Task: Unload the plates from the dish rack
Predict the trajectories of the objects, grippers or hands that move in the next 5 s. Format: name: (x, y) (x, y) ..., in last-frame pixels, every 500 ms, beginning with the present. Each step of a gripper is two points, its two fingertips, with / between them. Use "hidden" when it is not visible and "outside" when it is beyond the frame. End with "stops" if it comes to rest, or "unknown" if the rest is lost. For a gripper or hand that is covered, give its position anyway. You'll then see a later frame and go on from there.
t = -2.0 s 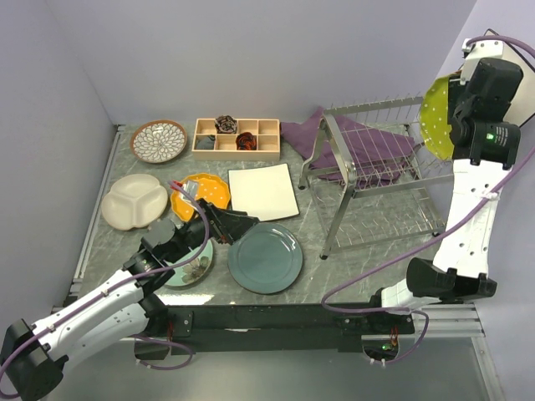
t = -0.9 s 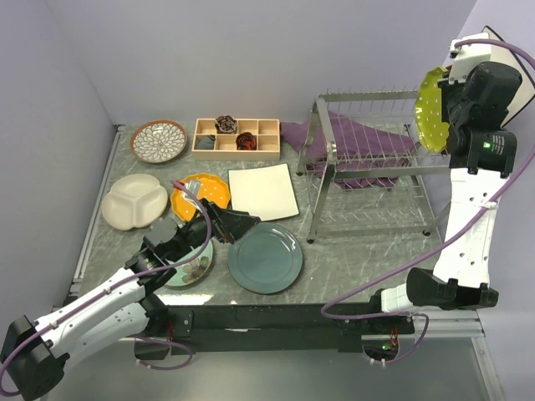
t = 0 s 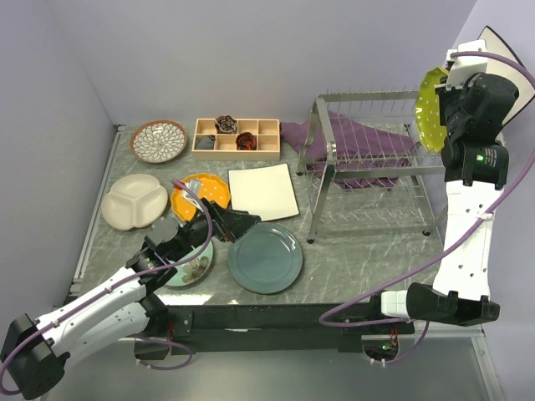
green polka-dot plate: (435, 110) (436, 111) (436, 111) (435, 109) (435, 111) (435, 111) (447, 95) (445, 90) (440, 75) (430, 59) (379, 64)
robot's left gripper: (248, 213)/(259, 216) (247, 212)/(258, 216) (246, 212)/(258, 216) (246, 212)/(258, 216) (248, 213)/(259, 216) (249, 213)/(260, 217) (248, 213)/(259, 217) (247, 212)/(259, 216) (248, 205)/(262, 207) (251, 177)/(266, 178) (260, 126)/(277, 123)
robot's right gripper: (453, 96)/(463, 94) (454, 96)/(463, 95) (453, 95)/(463, 94) (454, 92)/(464, 91) (454, 92)/(464, 90) (456, 95)/(466, 94) (467, 77)/(478, 75) (468, 69)/(479, 68) (470, 61)/(481, 62) (464, 42)/(473, 44) (404, 48)/(409, 50)

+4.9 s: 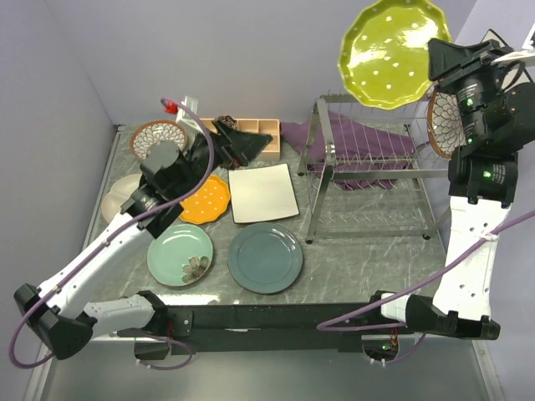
green polka-dot plate: (395, 53) (333, 95) (282, 138) (244, 150) (209, 172) (197, 195) stops
robot's left gripper: (255, 138)/(271, 135) (267, 122)/(284, 121) (258, 141)/(260, 141) (230, 163)/(232, 162) (178, 171)/(181, 167) (180, 201)/(182, 197) (182, 200)/(184, 196) (178, 211)/(187, 196) (170, 210)/(179, 196) (168, 210)/(178, 197) (174, 191)/(194, 174)
robot's right gripper: (432, 38)/(438, 40) (342, 80)/(345, 81) (313, 111)/(317, 109) (310, 106)/(323, 98) (337, 148)/(358, 141) (329, 176)/(349, 168) (330, 181)/(351, 172) (332, 182)/(354, 173) (332, 182)/(354, 173) (331, 182)/(353, 173) (355, 149)/(383, 154)

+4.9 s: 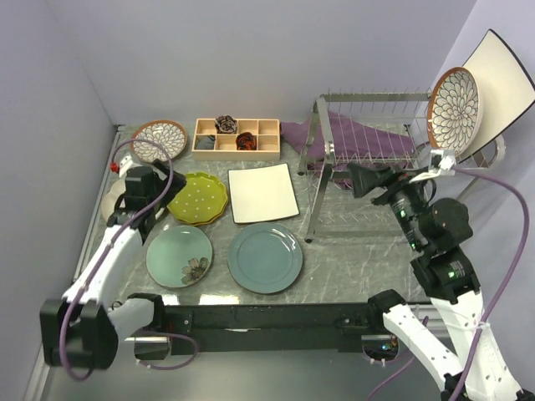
brown-rimmed petal-pattern plate: (455, 113) (455, 113) (455, 113) (455, 113) (455, 113) (455, 112) (456, 107) (460, 97) (470, 64) (399, 62) (265, 122)
robot's left gripper: (165, 194)/(184, 176) (209, 194)/(231, 187) (222, 204)/(243, 202) (224, 204)/(244, 202) (224, 205)/(245, 203) (225, 205)/(245, 204) (224, 204)/(245, 203) (225, 205)/(245, 203) (222, 206)/(242, 203) (208, 186)/(226, 184) (179, 181)/(195, 187)
robot's right gripper: (348, 160)/(375, 162) (404, 96)/(445, 110) (450, 87)/(497, 100) (466, 104)/(487, 110) (469, 109)/(485, 113) (478, 108)/(487, 110) (479, 107)/(480, 107) (485, 98)/(486, 98) (512, 70)/(513, 70) (448, 52)/(449, 53) (288, 126)/(288, 125)

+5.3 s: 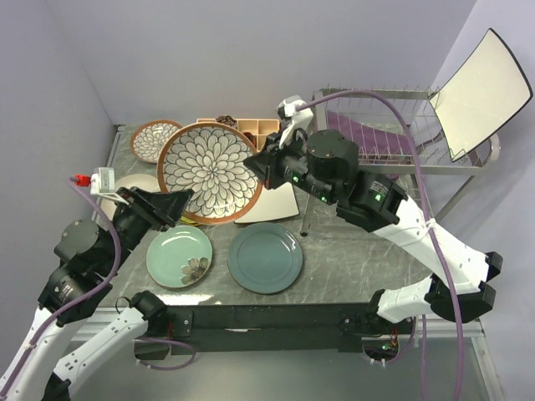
brown-rimmed petal-pattern plate: (210, 173) (214, 176) (215, 174) (191, 147) (155, 135) (157, 138) stops
robot's left gripper: (183, 188)/(192, 188) (188, 190)/(188, 190) (192, 191)/(192, 191) (157, 154)/(157, 154) (142, 149)/(142, 149) (147, 154)/(147, 153) (141, 151)/(145, 138) (138, 157)/(143, 141) (139, 154)/(146, 138) (161, 144)/(172, 127) (204, 164)/(221, 156)
robot's right gripper: (246, 158)/(246, 158) (238, 163)/(251, 157) (238, 142)/(270, 128) (297, 181)/(319, 164) (326, 216)/(342, 196) (336, 214)/(351, 195) (334, 214)/(351, 195) (335, 212)/(353, 194) (335, 211)/(352, 194) (336, 203)/(358, 190) (328, 201)/(352, 189)

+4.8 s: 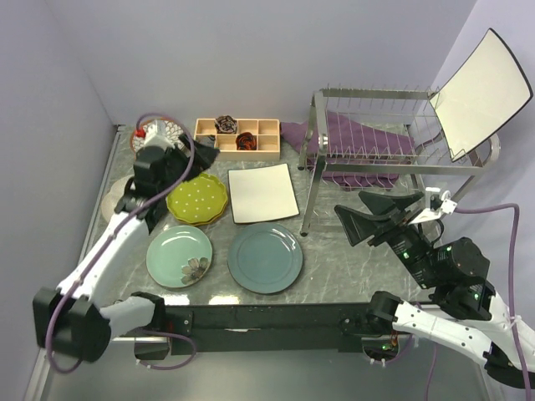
cream square plate with black edge: (481, 95) (481, 95) (481, 95) (481, 95) (481, 95) (481, 95) (481, 95) (482, 94) (487, 91) (493, 87) (482, 61)
robot's left gripper: (200, 159)/(217, 149) (227, 179)/(245, 179) (241, 202)/(259, 206) (239, 205)/(258, 210) (240, 204)/(258, 209) (243, 207)/(262, 213) (242, 207)/(261, 213) (242, 207)/(261, 213) (239, 204)/(258, 210) (236, 203)/(255, 209) (235, 204)/(252, 206)
robot's right gripper: (333, 202)/(355, 190) (316, 187)/(346, 180) (383, 123)/(421, 137) (463, 103)/(503, 129) (493, 102)/(533, 126) (489, 98)/(520, 113) (488, 96)/(512, 104) (485, 98)/(506, 103) (492, 98)/(497, 99) (500, 95)/(506, 96) (492, 66)/(498, 68)

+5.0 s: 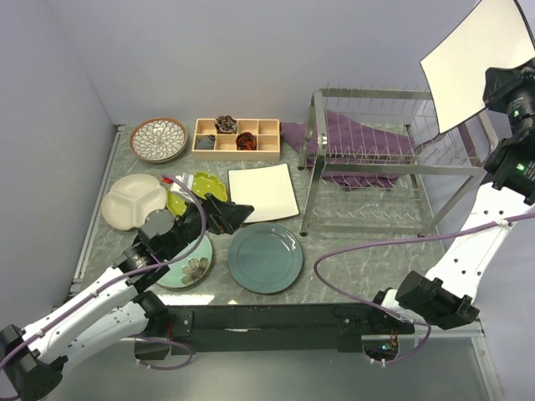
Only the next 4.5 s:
cream square plate with black edge: (481, 58) (468, 35) (332, 47) (254, 105) (230, 126) (220, 137) (210, 153) (208, 156) (220, 163) (236, 171)
robot's left gripper: (235, 203)/(252, 206) (231, 167)/(247, 168) (221, 151)/(233, 152) (219, 149)/(226, 147) (212, 156)/(212, 156) (204, 167)/(204, 167) (195, 173)/(195, 173) (198, 174)/(198, 174) (203, 169)/(204, 169) (222, 176)/(222, 176)
robot's right gripper: (492, 66)/(497, 67) (480, 36)/(483, 39) (341, 51)/(343, 52) (266, 106)/(268, 107) (255, 123)/(256, 124) (251, 124)/(259, 126) (283, 109)/(298, 113) (320, 145)/(332, 137) (337, 203)/(348, 185) (342, 216)/(356, 193)

